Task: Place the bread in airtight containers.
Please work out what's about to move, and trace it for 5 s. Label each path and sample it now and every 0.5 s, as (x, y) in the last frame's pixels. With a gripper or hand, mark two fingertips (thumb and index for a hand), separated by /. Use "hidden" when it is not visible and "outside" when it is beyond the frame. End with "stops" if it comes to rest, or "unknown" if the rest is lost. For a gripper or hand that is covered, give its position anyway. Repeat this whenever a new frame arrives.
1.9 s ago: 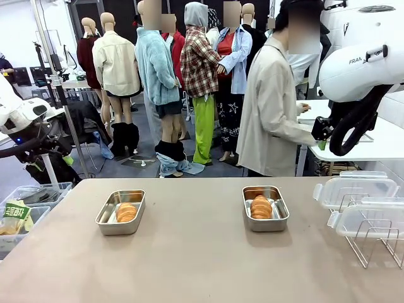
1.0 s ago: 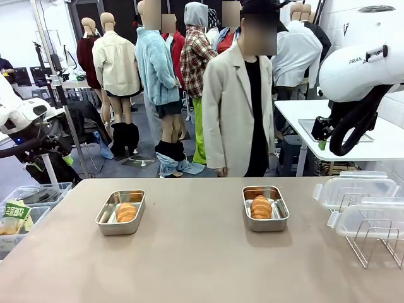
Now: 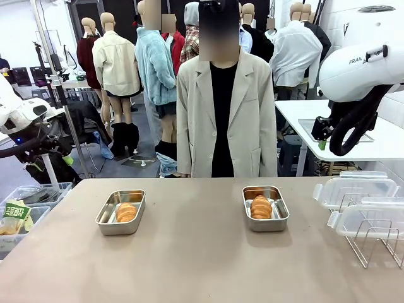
clear plastic clip lid: (372, 218) (372, 218) (372, 218) (372, 218) (372, 218) (372, 218) (372, 218) (372, 218) (372, 218) (371, 217) (369, 210)
robot's right gripper: (353, 144)/(322, 148) (353, 144)/(322, 148) (353, 144)/(322, 148) (353, 144)/(322, 148) (364, 146)/(343, 158) (376, 173)/(381, 190) (372, 188)/(378, 206) (364, 198)/(376, 217) (363, 207)/(373, 221) (367, 210)/(370, 215) (366, 206)/(367, 207)

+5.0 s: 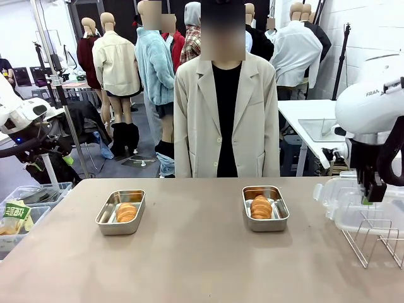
clear plastic clip lid: (369, 210) (356, 163) (344, 115) (333, 97) (324, 99) (314, 101) (306, 99) (300, 94) (293, 93) (279, 105) (266, 116)
hand on the right: outside outside outside outside outside (290, 112)/(297, 124) (288, 109)/(296, 119) (285, 104)/(294, 111) (281, 101)/(291, 105) (274, 108)/(281, 109) (266, 114)/(271, 114)
robot's right gripper: (366, 206)/(367, 207) (368, 163)/(369, 165) (352, 107)/(353, 110) (331, 91)/(331, 94) (338, 94)/(338, 97) (321, 96)/(322, 99) (287, 96)/(288, 99) (287, 94)/(288, 96) (289, 85)/(292, 92) (315, 87)/(335, 103) (323, 113)/(352, 127)

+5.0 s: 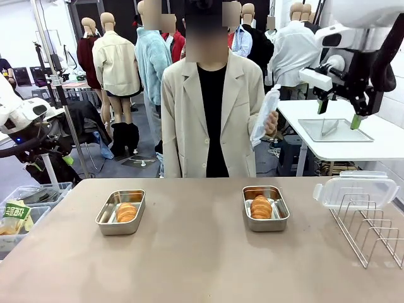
clear plastic clip lid: (266, 116) (256, 124) (247, 132) (254, 163) (264, 197) (265, 203) stops
hand on the left: outside outside (205, 161)/(203, 167) (225, 171)/(221, 180) (245, 191)/(236, 199) (247, 198)/(238, 211) (249, 202)/(241, 215) (254, 203)/(249, 225) (261, 201)/(262, 215) (271, 208)/(270, 219) (273, 205)/(269, 216)
hand on the right: (266, 114)/(271, 114) (261, 120)/(261, 125) (255, 126)/(250, 136) (267, 156)/(270, 166) (280, 190)/(292, 197) (280, 198)/(298, 208) (281, 200)/(298, 212) (277, 202)/(295, 220) (260, 188)/(266, 197) (257, 185)/(259, 190) (257, 181)/(260, 185)
robot's right gripper: (323, 113)/(352, 127) (339, 122)/(369, 136) (343, 123)/(372, 138) stops

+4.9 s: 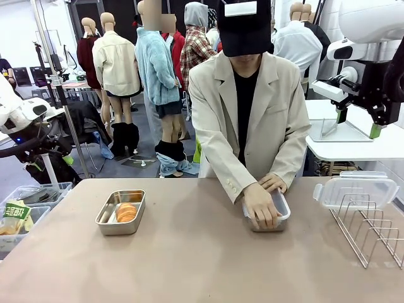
hand on the left: (280, 215)/(275, 226) (247, 166)/(244, 175) (201, 165)/(199, 172) outside outside outside outside outside outside outside outside
hand on the right: (258, 185)/(260, 188) (255, 163)/(258, 170) (251, 162)/(254, 167) outside outside outside outside outside outside outside outside
robot's right gripper: (342, 123)/(372, 138) (342, 123)/(372, 138) (342, 123)/(372, 138) (342, 123)/(372, 138) (342, 123)/(372, 138) (353, 133)/(383, 146) (356, 152)/(380, 167) (345, 164)/(363, 181) (342, 170)/(354, 188) (345, 176)/(353, 192) (348, 182)/(351, 188)

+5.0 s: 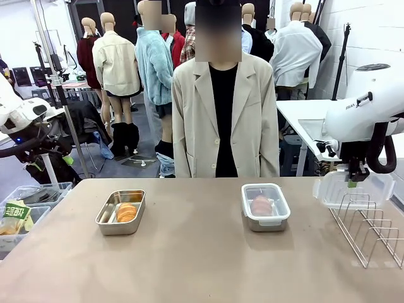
clear plastic clip lid: (354, 188) (350, 165) (346, 142) (328, 116) (304, 104) (297, 106) (297, 106) (297, 108) (284, 120) (269, 127) (260, 121)
hand on the right: outside outside outside outside outside (278, 120)/(292, 127) (285, 111)/(299, 110) (285, 112)/(299, 112) (274, 124)/(284, 125) (259, 130)/(267, 133) (251, 125)/(258, 128)
robot's right gripper: (348, 182)/(351, 188) (350, 180)/(351, 181) (349, 151)/(350, 153) (332, 104)/(333, 106) (305, 98)/(306, 100) (302, 100)/(303, 102) (302, 100)/(303, 102) (302, 100)/(303, 102) (310, 102)/(315, 112) (339, 98)/(353, 121) (344, 111)/(361, 135)

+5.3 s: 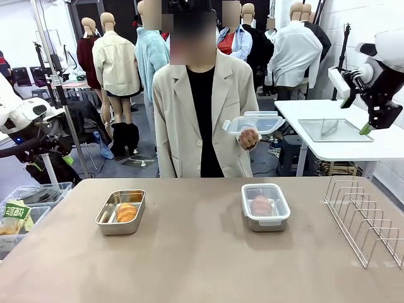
clear plastic clip lid: (254, 124) (247, 126) (234, 133) (213, 144) (184, 154) (142, 179) (121, 202) (119, 208) stops
hand on the left: outside outside outside (194, 136)/(195, 148) (169, 147)/(166, 156) (127, 173)/(119, 180) (105, 198)/(94, 203) (107, 206)/(91, 223) (108, 209)/(94, 225) (112, 211)/(100, 224) (119, 215)/(108, 228)
hand on the right: (245, 127)/(252, 129) (241, 127)/(243, 131) (238, 130)/(235, 138) (226, 139)/(229, 148) (202, 151)/(205, 159) (163, 173)/(168, 180) (141, 192)/(150, 199) (130, 202)/(137, 214) (127, 207)/(132, 220) (126, 206)/(129, 217) (124, 199)/(126, 208)

